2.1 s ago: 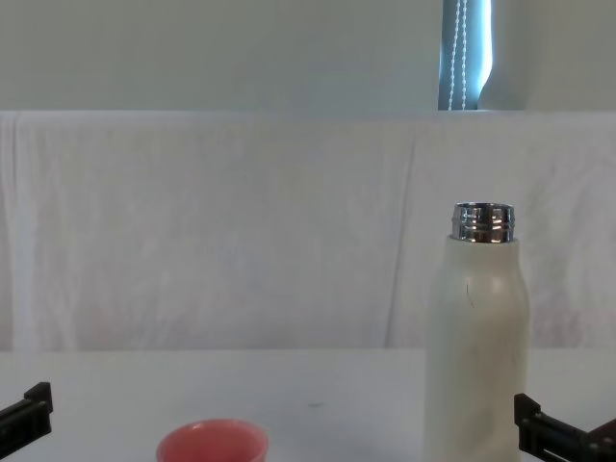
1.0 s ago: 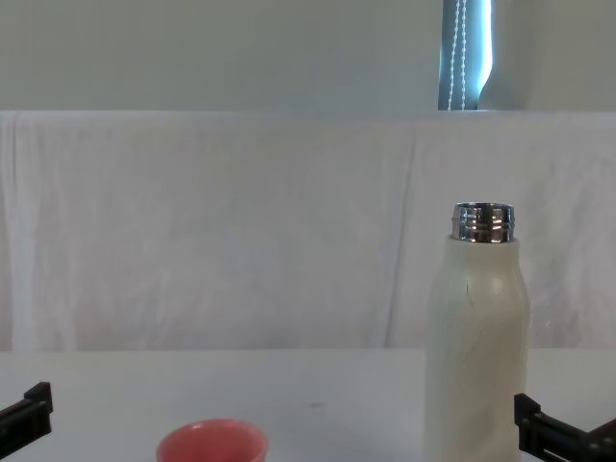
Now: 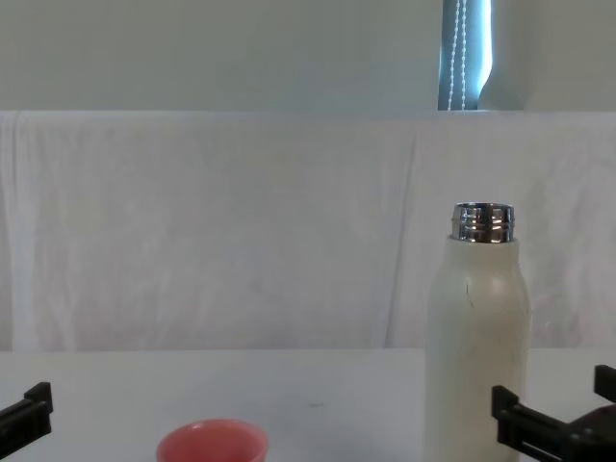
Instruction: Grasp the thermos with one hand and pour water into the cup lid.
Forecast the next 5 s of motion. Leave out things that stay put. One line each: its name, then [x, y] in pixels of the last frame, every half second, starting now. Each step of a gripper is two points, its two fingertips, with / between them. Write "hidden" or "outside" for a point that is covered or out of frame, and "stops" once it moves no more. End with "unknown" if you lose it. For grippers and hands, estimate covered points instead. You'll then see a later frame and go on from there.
white thermos with steel neck: [478, 352] [478, 352] [478, 352] [478, 352] [478, 352] [478, 352] [478, 352] [474, 352] [470, 352] [465, 341] [459, 323]
robot's right gripper: [492, 379]/[590, 365] [453, 373]/[548, 358] [448, 373]/[540, 359] [446, 369]/[536, 355] [444, 361]/[532, 350] [433, 360]/[519, 349] [423, 360]/[506, 350] [412, 364]/[494, 352] [411, 364]/[489, 354] [406, 367]/[484, 355] [400, 329]/[479, 317]

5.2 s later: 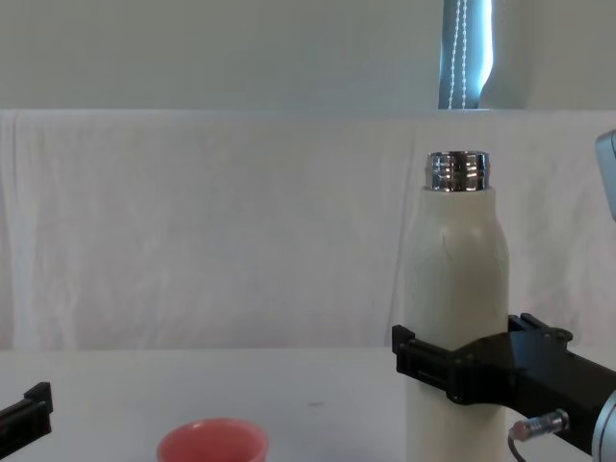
white thermos with steel neck: [456, 316] [446, 308] [435, 304] [424, 302] [409, 312] [392, 331] [379, 345] [372, 352] [370, 356] [375, 358] [380, 360]
robot's right gripper: [398, 320]/[477, 306] [388, 314]/[467, 293] [379, 313]/[458, 282] [370, 318]/[447, 272] [363, 331]/[434, 270] [350, 358]/[408, 281] [344, 381]/[386, 294] [343, 392]/[374, 302] [345, 401]/[368, 309] [357, 400]/[374, 309] [360, 405]/[371, 315]

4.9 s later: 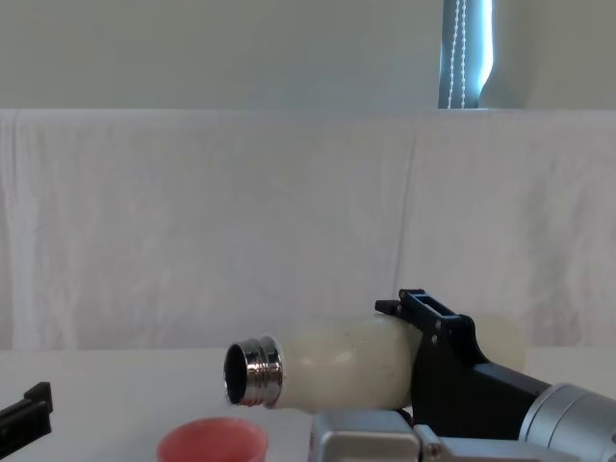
white thermos with steel neck: [380, 361] [380, 357] [380, 353] [380, 350] [379, 352] [382, 348] [387, 335] [395, 319] [412, 309] [430, 299] [448, 295]
robot's right gripper: [360, 405]/[372, 314] [361, 402]/[370, 311] [362, 396]/[371, 305] [363, 394]/[370, 304] [362, 396]/[369, 306] [360, 393]/[372, 302] [365, 378]/[390, 287] [372, 357]/[410, 268] [379, 342]/[426, 258] [391, 333]/[445, 255] [402, 327]/[463, 256]

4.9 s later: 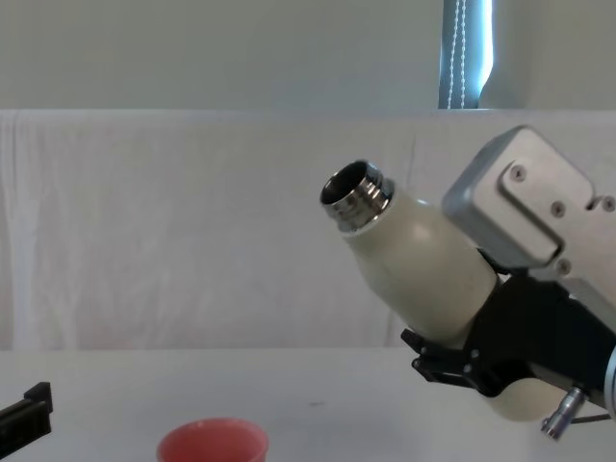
white thermos with steel neck: [445, 295] [460, 294] [472, 294] [489, 300] [507, 307] [516, 313] [514, 314] [513, 314] [504, 323] [489, 331] [479, 333]
robot's right gripper: [400, 329]/[458, 255] [408, 324]/[472, 259] [416, 322]/[484, 261] [436, 318]/[509, 272] [452, 318]/[529, 295] [455, 324]/[532, 314] [455, 313]/[532, 306] [453, 314]/[529, 306] [448, 330]/[525, 320] [426, 339]/[502, 325] [420, 342]/[495, 327]

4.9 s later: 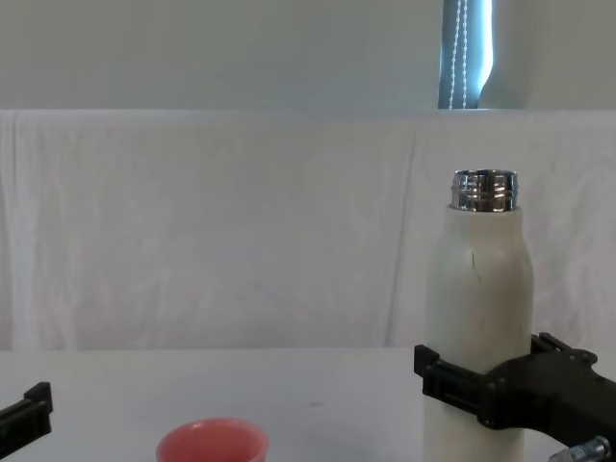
white thermos with steel neck: [479, 331] [479, 339] [476, 345] [475, 346] [475, 347] [477, 352] [486, 353] [493, 353] stops
robot's right gripper: [420, 340]/[495, 326] [421, 351]/[495, 334] [419, 359]/[493, 342] [418, 361]/[492, 343] [418, 363]/[492, 345] [416, 366]/[494, 348] [426, 367]/[504, 349] [451, 365]/[530, 348] [455, 372]/[535, 354] [488, 390]/[572, 372] [531, 400]/outside

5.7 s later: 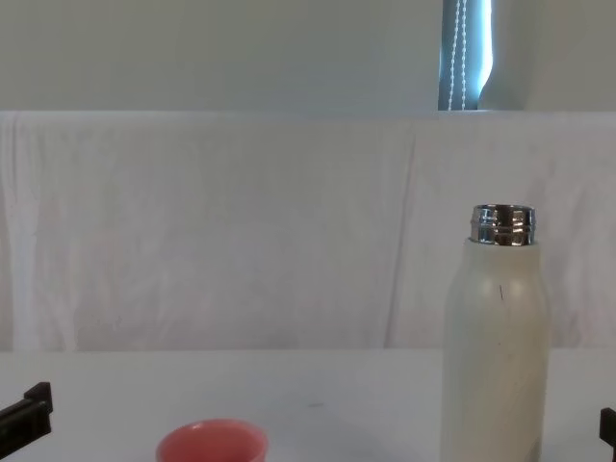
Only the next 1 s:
robot's right gripper: [606, 404]/outside outside [614, 416]/outside

